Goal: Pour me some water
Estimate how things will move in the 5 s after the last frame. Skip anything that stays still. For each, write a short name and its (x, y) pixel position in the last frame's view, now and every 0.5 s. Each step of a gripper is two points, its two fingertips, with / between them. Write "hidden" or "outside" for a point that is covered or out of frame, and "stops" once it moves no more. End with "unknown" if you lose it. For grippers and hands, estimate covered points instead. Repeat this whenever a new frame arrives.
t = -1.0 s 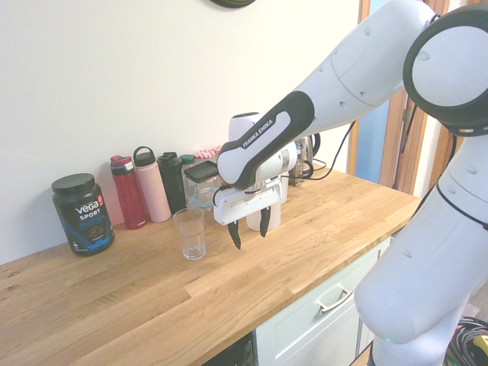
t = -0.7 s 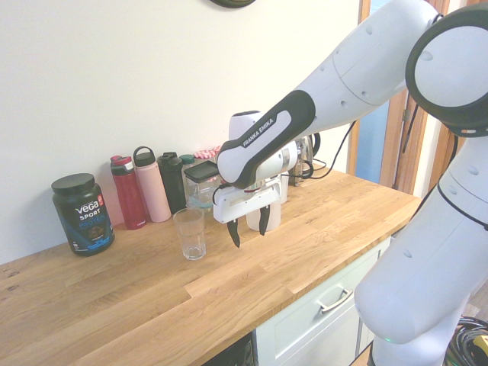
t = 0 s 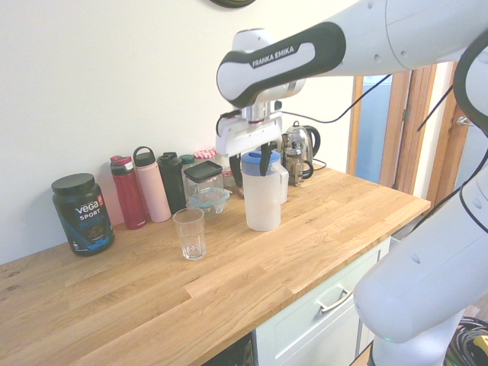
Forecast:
translucent pitcher with blue lid: (264, 191) (264, 191) (264, 191) (264, 191) (264, 191) (264, 190) (263, 188) (250, 176) (238, 185) (240, 198) (242, 204)
robot gripper: (240, 187)/(263, 176) (272, 163)/(292, 153) (274, 184)/(293, 174) (266, 186)/(287, 175) (269, 184)/(286, 174) (274, 182)/(284, 175) (276, 178)/(283, 173) (267, 161)/(273, 157) (255, 165)/(258, 160) (253, 176)/(256, 170) (251, 180)/(253, 174)

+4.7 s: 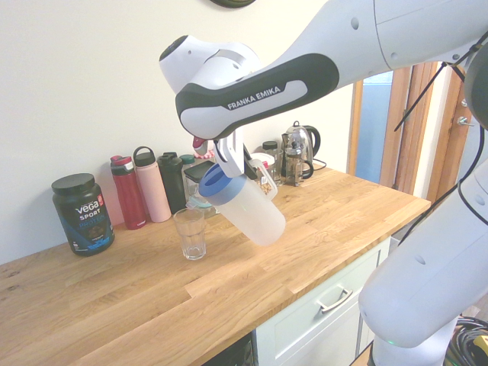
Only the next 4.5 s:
translucent pitcher with blue lid: (242, 202) (242, 204) (240, 205) (238, 204) (243, 198) (254, 189) (265, 179) (266, 181) (266, 184) (266, 188)
robot gripper: (255, 179)/(257, 173) (249, 181)/(252, 175) (244, 181)/(247, 176) (241, 182)/(244, 176) (249, 177)/(252, 172) (265, 168)/(269, 163) (281, 159)/(285, 155) (283, 164)/(288, 160) (283, 171)/(288, 167) (283, 178)/(288, 173)

